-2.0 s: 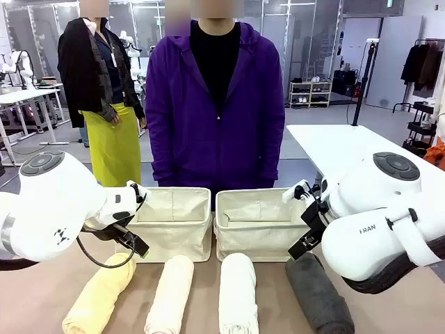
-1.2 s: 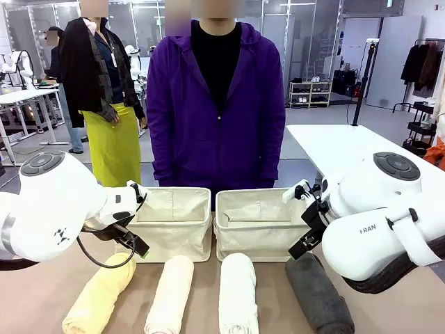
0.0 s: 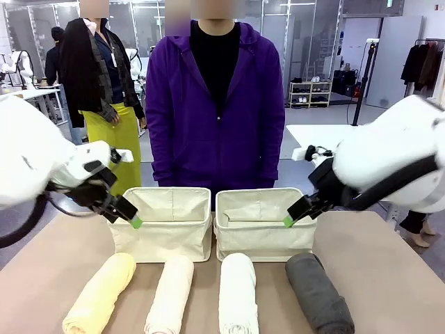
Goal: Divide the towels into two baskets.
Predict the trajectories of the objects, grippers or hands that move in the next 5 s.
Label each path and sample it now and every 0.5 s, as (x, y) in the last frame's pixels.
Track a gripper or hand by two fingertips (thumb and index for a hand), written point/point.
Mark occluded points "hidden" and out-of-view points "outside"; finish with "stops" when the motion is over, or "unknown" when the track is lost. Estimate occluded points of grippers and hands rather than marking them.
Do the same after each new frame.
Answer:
hand on the left: outside outside outside outside outside (171, 165)/(168, 176) (172, 175)/(164, 192) (171, 175)/(164, 193) (162, 174)/(156, 191) (157, 176)/(151, 193) (158, 177)/(153, 196)
robot's left gripper: (139, 224)/(117, 219) (106, 199)/(101, 214) (42, 182)/(45, 207) outside outside outside outside outside (58, 190)/(41, 210) (92, 231)/(68, 239) (105, 259)/(78, 262)
robot's right gripper: (311, 216)/(288, 222) (339, 210)/(331, 195) (414, 211)/(416, 182) outside outside stops

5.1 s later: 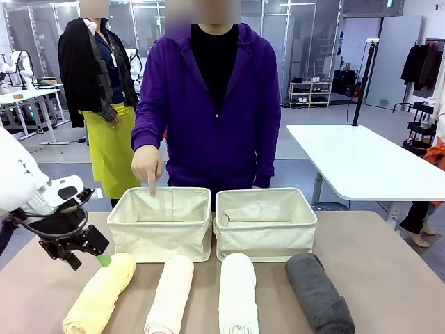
yellow rolled towel: (101, 295) (101, 295) (101, 295) (101, 295) (100, 296) (98, 295) (96, 294) (117, 217) (128, 197) (139, 199) (152, 202)
hand on the left: (159, 177)/(153, 197) (159, 179)/(153, 199) (158, 181)/(152, 202) (159, 181)/(153, 202) (159, 181)/(153, 202) (160, 181)/(155, 202) (162, 181)/(156, 202) (165, 180)/(160, 200) (167, 176)/(162, 196) outside outside
robot's left gripper: (107, 263)/(79, 265) (112, 277)/(82, 278) (113, 297)/(90, 297) (110, 301)/(100, 301) (111, 300)/(97, 301) (111, 299)/(97, 300) (104, 300)/(95, 293) (112, 231)/(112, 217) (130, 202)/(130, 189) (135, 198)/(138, 185) (156, 202)/(159, 191)

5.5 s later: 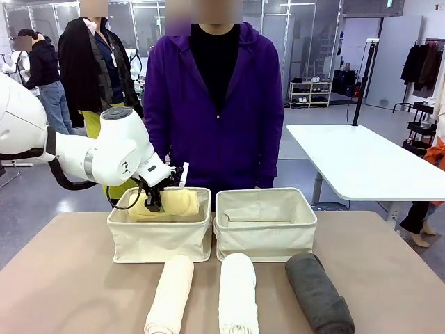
yellow rolled towel: (164, 205) (167, 221) stops
hand on the left: outside outside outside outside outside (174, 195)/(168, 206) (175, 196)/(169, 207) (178, 195)/(171, 206) (183, 193)/(177, 205) (192, 192)/(186, 204) (193, 192)/(186, 204)
hand on the right: (255, 197)/(261, 207) (254, 196)/(259, 207) (253, 196)/(259, 207) (252, 197)/(258, 207) outside outside outside outside (259, 188)/(266, 197) (260, 177)/(267, 192) (261, 177)/(268, 195)
robot's left gripper: (160, 213)/(165, 193) (162, 213)/(167, 192) (163, 215)/(168, 192) (163, 215)/(168, 192) (162, 201)/(162, 183) (125, 191)/(129, 192) (49, 221)/(62, 233) outside outside stops

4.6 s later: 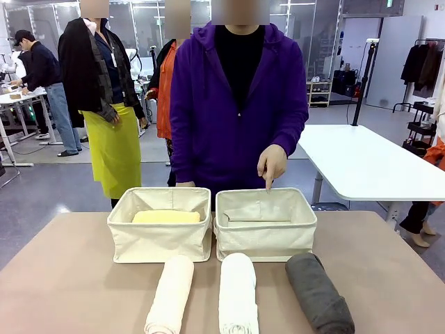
dark gray rolled towel: (319, 296) (319, 296) (319, 296) (319, 296) (319, 296) (319, 296) (317, 296) (318, 296) (322, 276) (324, 264) (310, 236)
hand on the left: (194, 192)/(188, 204) (192, 192)/(185, 204) (186, 191)/(180, 203) (179, 191)/(173, 203) (176, 192)/(170, 204) stops
hand on the right: (260, 175)/(268, 191) (261, 177)/(268, 195) (257, 177)/(265, 196) (251, 177)/(260, 195) stops
robot's right gripper: outside outside (401, 245)/(382, 223) (359, 264)/(335, 249) (341, 273)/(314, 265) (329, 286)/(302, 280) (317, 291)/(301, 289) (314, 290)/(303, 289) (318, 268)/(310, 272) (313, 255)/(306, 261) (311, 242)/(308, 250)

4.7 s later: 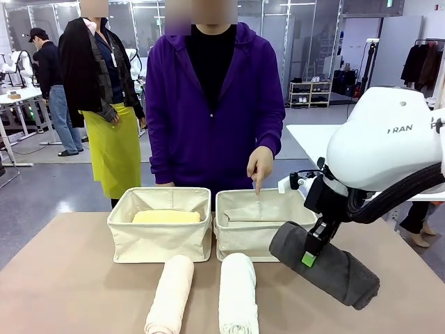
dark gray rolled towel: (325, 265) (301, 216) (276, 198) (259, 205) (257, 219) (255, 227) stops
hand on the right: (249, 176)/(257, 195) (248, 176)/(257, 194) outside outside outside outside outside outside outside (262, 195)/(268, 206) (263, 194)/(268, 205)
robot's right gripper: (314, 257)/(307, 263) (300, 217)/(300, 227) (263, 186)/(265, 195) (254, 202)/(256, 211) (255, 200)/(259, 220) (254, 196)/(259, 218) (254, 197)/(259, 218) (254, 196)/(259, 217) (277, 190)/(276, 208) (345, 218)/(351, 221) outside

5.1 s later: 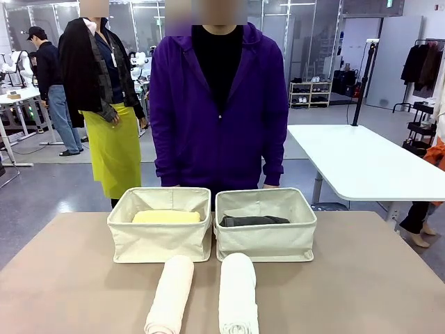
hand on the left: (179, 195)/(173, 206) (186, 194)/(179, 205) (193, 193)/(187, 205) (187, 191)/(181, 203) (181, 190)/(175, 202) (174, 191)/(168, 202) stops
hand on the right: (263, 194)/(268, 205) (268, 193)/(273, 204) (255, 172)/(264, 189) (254, 174)/(264, 192) (252, 176)/(263, 195) stops
robot's right gripper: outside outside outside outside outside (365, 247)/(360, 225) (291, 269)/(271, 250) (262, 297)/(233, 285) (257, 302)/(226, 291) (245, 302)/(216, 292) (236, 306)/(221, 301)

